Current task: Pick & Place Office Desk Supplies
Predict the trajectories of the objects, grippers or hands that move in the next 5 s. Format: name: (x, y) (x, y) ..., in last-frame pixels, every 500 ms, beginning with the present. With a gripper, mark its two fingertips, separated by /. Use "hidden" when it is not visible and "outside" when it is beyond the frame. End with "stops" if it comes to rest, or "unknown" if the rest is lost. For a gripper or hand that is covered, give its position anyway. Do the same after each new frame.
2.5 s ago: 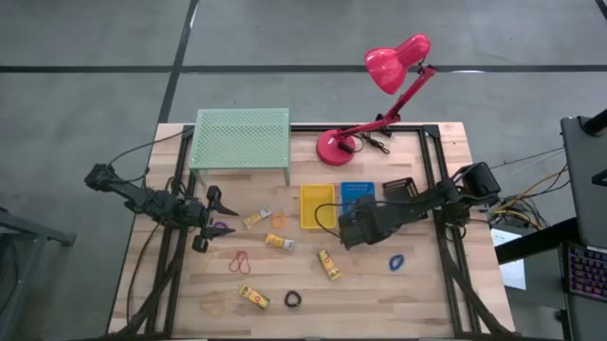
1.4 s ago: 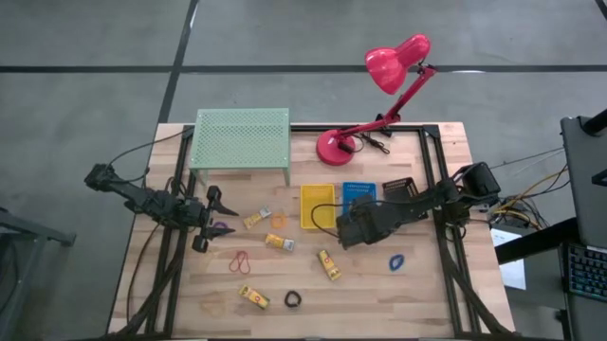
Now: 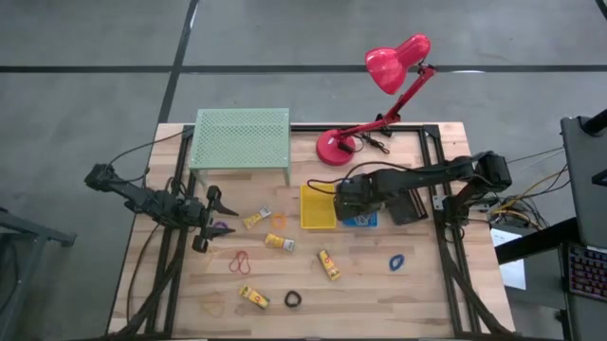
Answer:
robot's right gripper: (354, 211)/(360, 209) (348, 213)/(354, 210) (337, 219)/(341, 215) (319, 229)/(321, 225) (300, 247)/(300, 241) (298, 244)/(299, 239) (331, 247)/(333, 241) (354, 236)/(355, 230) (357, 228)/(357, 222) stops

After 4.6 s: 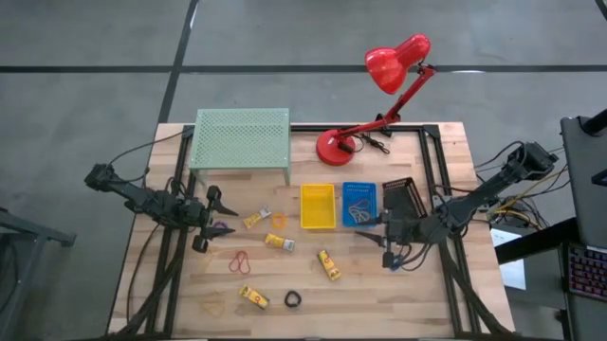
red rubber band: (240, 262) (240, 262) (240, 262) (240, 262) (240, 262) (240, 262) (240, 262) (240, 262) hidden hidden (285, 220)
robot's left gripper: (239, 216)/(236, 231) (239, 216)/(235, 231) (240, 207)/(238, 220) (244, 215)/(250, 226) (227, 244)/(236, 252) (234, 251)/(244, 259) (236, 253)/(242, 258) (241, 256)/(241, 256) (243, 252)/(243, 252) (266, 229)/(266, 229) (284, 213)/(284, 213)

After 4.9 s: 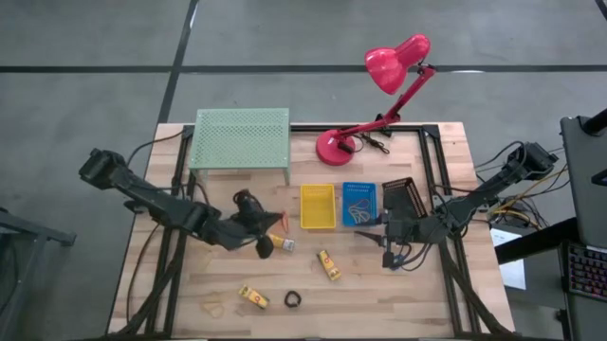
red rubber band: (285, 222) (288, 214) (290, 212) (299, 216) (317, 221) (342, 215) (354, 206) stops
robot's left gripper: (283, 215)/(283, 215) (287, 207)/(287, 207) (288, 206)/(288, 206) (295, 211)/(295, 211) (317, 216)/(317, 216) (342, 211)/(342, 211) (352, 199)/(352, 199) (354, 199)/(354, 199) (349, 205)/(349, 205) stops

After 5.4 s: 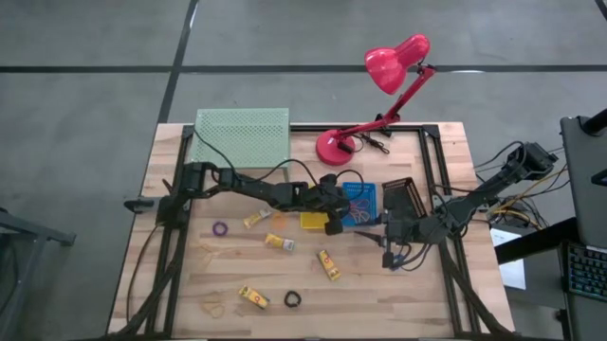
robot's left gripper: (349, 201)/(350, 211) (349, 202)/(350, 212) (351, 203)/(352, 214) (351, 201)/(352, 212) (330, 204)/(331, 214) (284, 208)/(288, 218) (250, 230)/(256, 239) (213, 243)/(222, 250) (201, 253)/(211, 257) (201, 253)/(210, 257) (206, 256)/(211, 258)

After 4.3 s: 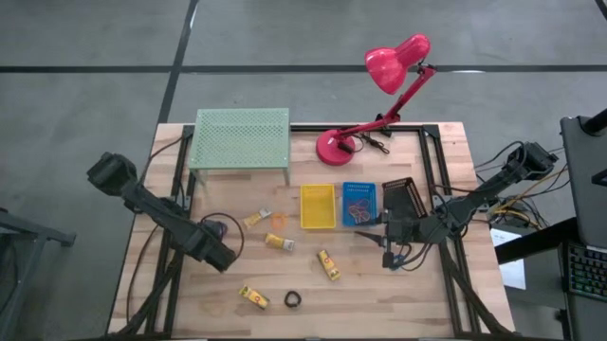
tan rubber band: hidden hidden hidden hidden hidden hidden hidden hidden (277, 217) (295, 206) (314, 204)
robot's left gripper: (201, 252)/(210, 256) (205, 255)/(212, 258) (209, 257)/(209, 257) (208, 259)/(208, 259) (210, 259)/(210, 259) (214, 257)/(214, 257) (226, 246)/(226, 246) (247, 221)/(247, 221) (277, 209)/(278, 209) (296, 200)/(296, 200) (314, 200)/(314, 201)

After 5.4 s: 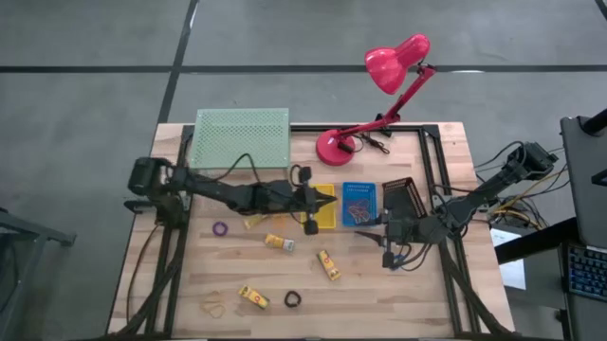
tan rubber band: (336, 205) (346, 206) (357, 207) stops
robot's left gripper: (337, 199)/(337, 199) (358, 202)/(358, 202) (353, 205)/(353, 205) (344, 209)/(344, 209) (344, 207)/(344, 211) (348, 205)/(348, 211) (336, 203)/(336, 210) (299, 203)/(301, 208) (253, 225)/(257, 230) (229, 265)/(235, 269) (212, 293)/(218, 293)

